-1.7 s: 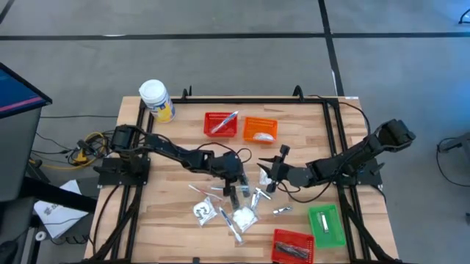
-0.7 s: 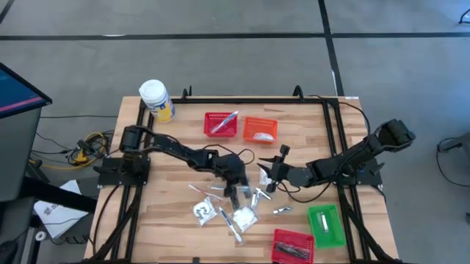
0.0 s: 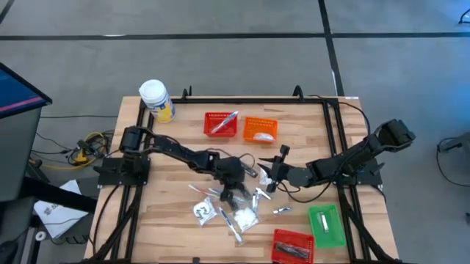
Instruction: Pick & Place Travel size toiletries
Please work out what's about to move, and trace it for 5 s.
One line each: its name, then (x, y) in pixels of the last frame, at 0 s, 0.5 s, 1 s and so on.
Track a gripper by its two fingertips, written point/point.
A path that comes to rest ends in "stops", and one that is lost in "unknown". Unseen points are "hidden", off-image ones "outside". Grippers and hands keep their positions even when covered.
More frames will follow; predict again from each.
robot's left gripper: (241, 187)/(241, 188) (244, 164)/(244, 164) (242, 171)/(242, 171) (245, 177)/(245, 177) (237, 187)/(237, 187) (240, 188)/(240, 188) (246, 172)/(246, 172) (245, 164)/(245, 164) (245, 162)/(245, 162) (242, 157)/(242, 157) (243, 164)/(243, 164)
robot's right gripper: (258, 163)/(259, 159) (258, 163)/(259, 159) (257, 163)/(259, 159) (257, 163)/(259, 159) (257, 163)/(259, 159) (257, 162)/(259, 159) (257, 162)/(259, 159) (257, 162)/(259, 159) (258, 163)/(259, 159) (254, 172)/(255, 168) (256, 172)/(257, 169)

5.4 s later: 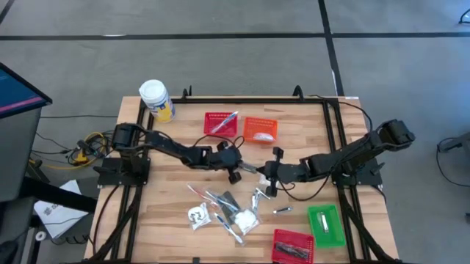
robot's left gripper: (242, 161)/(242, 161) (235, 155)/(235, 155) (235, 163)/(235, 163) (235, 165)/(235, 165) (235, 163)/(235, 163) (236, 163)/(236, 163) (235, 167)/(235, 167) (235, 173)/(235, 173) (233, 165)/(233, 165) (229, 164)/(230, 165) (229, 163)/(229, 163)

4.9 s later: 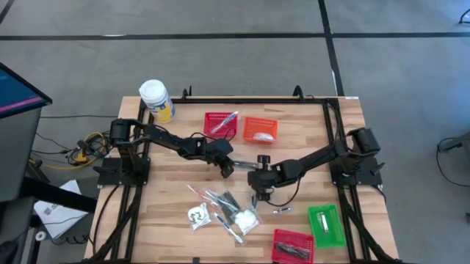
dark comb in clear wrapper: (245, 165) (241, 172) (241, 175) (242, 175) (242, 174) stops
robot's left gripper: (229, 163)/(229, 163) (229, 174)/(229, 174) (231, 185)/(231, 185) (239, 184)/(239, 185) (235, 168)/(235, 168) stops
robot's right gripper: (253, 176)/(253, 176) (255, 174)/(255, 174) (255, 170)/(255, 170) (252, 164)/(252, 164) (254, 169)/(254, 169) (254, 163)/(254, 163) (253, 169)/(253, 169) (247, 159)/(247, 159) (241, 170)/(241, 170) stops

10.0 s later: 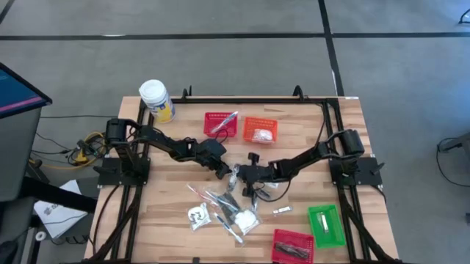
dark comb in clear wrapper: (234, 177) (234, 177) (234, 177) (234, 175) (233, 174) (235, 174) (234, 174) (234, 173) (229, 167) (224, 159) (226, 158)
robot's left gripper: (228, 167)/(231, 171) (229, 169)/(231, 173) (229, 170)/(231, 174) (229, 171)/(232, 175) (232, 173)/(235, 177) (235, 175)/(237, 179) (234, 175)/(236, 177) (235, 176)/(235, 176) (229, 168)/(229, 168) (225, 160)/(225, 160) (228, 159)/(228, 159)

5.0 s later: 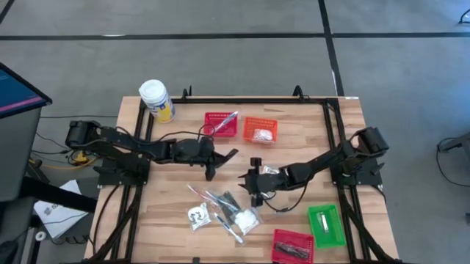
dark comb in clear wrapper: (226, 158) (228, 163) (228, 164) (219, 155) (222, 162) (226, 164) (233, 162) (236, 163) (242, 168) (258, 189) (275, 211)
robot's left gripper: (228, 159)/(228, 159) (231, 165)/(231, 165) (233, 170)/(233, 170) (225, 165)/(225, 165) (225, 160)/(225, 161) (227, 169)/(227, 169) (238, 164)/(238, 165) (240, 166)/(240, 166) (240, 166)/(240, 166) (240, 146)/(241, 160) (239, 143)/(241, 162)
robot's right gripper: (239, 183)/(239, 177) (238, 181)/(238, 175) (237, 182)/(237, 176) (254, 163)/(254, 155) (255, 159)/(254, 151) (252, 162)/(251, 154) (236, 169)/(238, 154) (238, 168)/(239, 155) (238, 163)/(238, 162) (253, 161)/(253, 160) (277, 184)/(277, 184)

